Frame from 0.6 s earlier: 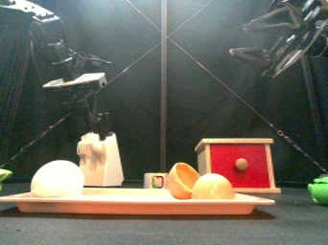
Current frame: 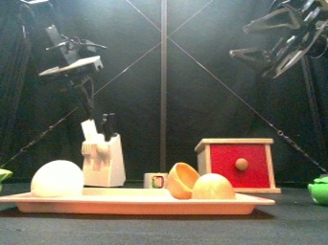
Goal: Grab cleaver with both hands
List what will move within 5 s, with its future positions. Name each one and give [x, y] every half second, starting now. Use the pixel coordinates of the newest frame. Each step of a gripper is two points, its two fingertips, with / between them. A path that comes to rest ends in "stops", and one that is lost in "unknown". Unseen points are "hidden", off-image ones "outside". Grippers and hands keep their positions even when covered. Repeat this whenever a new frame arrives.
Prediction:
white cleaver with black handle: [91, 131] [84, 117] [79, 104] [74, 91] [91, 64] [127, 33] [142, 22] [137, 23] [128, 16] [123, 17] [130, 18]
left gripper: [87, 112]/[93, 110] [80, 98]/[86, 96] [74, 83]/[79, 81] [68, 68]/[73, 64] [77, 38]/[82, 34] [101, 10]/[105, 7] [112, 4]/[116, 1] [104, 6]/[107, 0] [90, 2]/[94, 0] [85, 6]/[88, 2] [94, 9]/[96, 2]
right gripper: [243, 29]/[230, 53] [243, 29]/[230, 53] [244, 29]/[230, 53] [244, 30]/[230, 54] [240, 26]/[227, 51] [227, 16]/[216, 43] [219, 8]/[208, 37] [221, 11]/[206, 41] [212, 17]/[197, 45] [201, 8]/[188, 37] [190, 3]/[179, 33]

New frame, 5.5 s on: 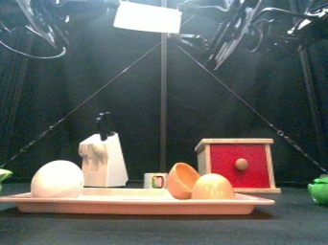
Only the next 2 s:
white cleaver with black handle: [140, 15] [145, 19] [145, 25] [145, 28] [144, 34]
left gripper: [106, 7]/[108, 1] [111, 11]/[113, 5] [113, 17]/[115, 10] [113, 20]/[115, 14] [110, 29]/[112, 22]
right gripper: [177, 6]/[168, 36] [172, 13]/[163, 40] [170, 16]/[163, 42] [167, 31]/[169, 35] [166, 33]/[168, 36]

